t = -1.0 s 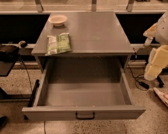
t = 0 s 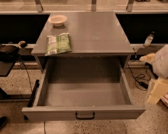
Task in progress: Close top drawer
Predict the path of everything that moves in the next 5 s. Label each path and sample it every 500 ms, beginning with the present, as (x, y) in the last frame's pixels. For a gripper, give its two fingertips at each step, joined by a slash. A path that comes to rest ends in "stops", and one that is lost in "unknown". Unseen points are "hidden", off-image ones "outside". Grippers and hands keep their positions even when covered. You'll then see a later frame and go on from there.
grey drawer with black handle: (84, 90) (84, 90) (84, 90) (84, 90) (84, 90) (84, 89) (84, 88) (84, 88) (84, 84) (84, 80) (84, 76)
robot gripper with yellow fingers: (140, 59)/(149, 103) (137, 84)/(152, 129) (131, 97)/(141, 130) (124, 109)/(128, 126) (123, 114)/(125, 123) (120, 117)/(120, 121) (114, 117)/(114, 120) (107, 117)/(107, 120) (103, 110)/(103, 113) (99, 102)/(99, 104) (96, 94)/(96, 96)

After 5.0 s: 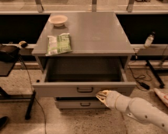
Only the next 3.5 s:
grey drawer with black handle: (84, 76) (84, 74) (83, 72) (83, 70) (83, 70) (83, 69) (83, 68) (83, 67)
robot gripper with yellow fingers: (96, 94)/(96, 96) (95, 93)/(95, 94) (93, 89)/(93, 91) (90, 86)/(90, 88) (89, 86)/(89, 88) (89, 83)/(89, 85) (89, 81)/(89, 82) (89, 79)/(89, 81)

